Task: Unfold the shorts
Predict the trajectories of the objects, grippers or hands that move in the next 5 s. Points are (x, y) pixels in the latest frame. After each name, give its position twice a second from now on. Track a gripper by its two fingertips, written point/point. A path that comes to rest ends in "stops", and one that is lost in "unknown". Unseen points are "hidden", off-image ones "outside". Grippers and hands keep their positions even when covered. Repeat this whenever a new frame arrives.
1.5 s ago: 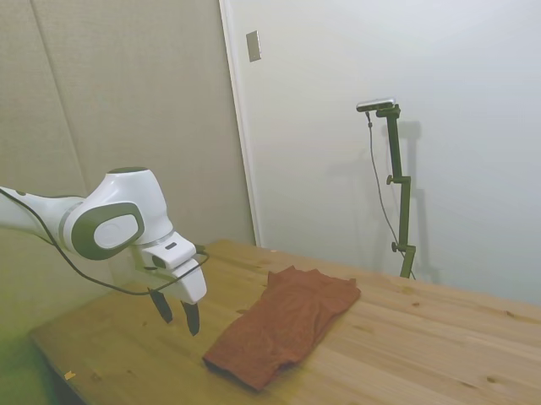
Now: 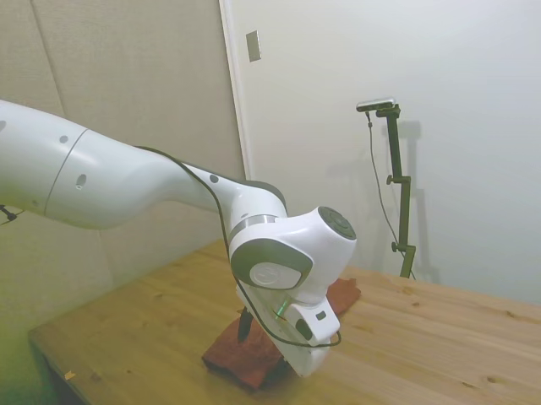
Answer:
rust-red shorts: (282, 325) (282, 325) (282, 325) (280, 323) (279, 322) (280, 321) (277, 321) (270, 319) (264, 319) (261, 321) (260, 322)
gripper: (267, 379)/(243, 344) (269, 383)/(244, 348) (267, 382)/(241, 348) (262, 377)/(244, 352) (256, 369)/(249, 360) (256, 355)/(256, 355) (237, 303)/(237, 303) (216, 296)/(216, 296) (181, 305)/(181, 305) (179, 311)/(179, 311) (180, 303)/(168, 300)

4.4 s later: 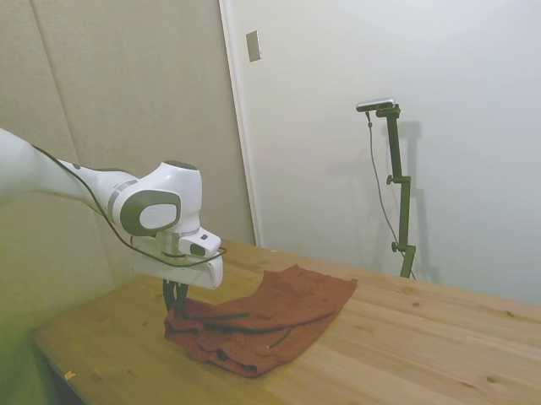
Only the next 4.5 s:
gripper: (176, 314)/(176, 314) (182, 305)/(173, 302) (201, 284)/(182, 277) (307, 306)/(285, 287) (327, 318)/(313, 289) (323, 319)/(309, 290) (320, 317)/(306, 289) (315, 307)/(312, 301) (312, 296)/(312, 296) (291, 264)/(291, 264)

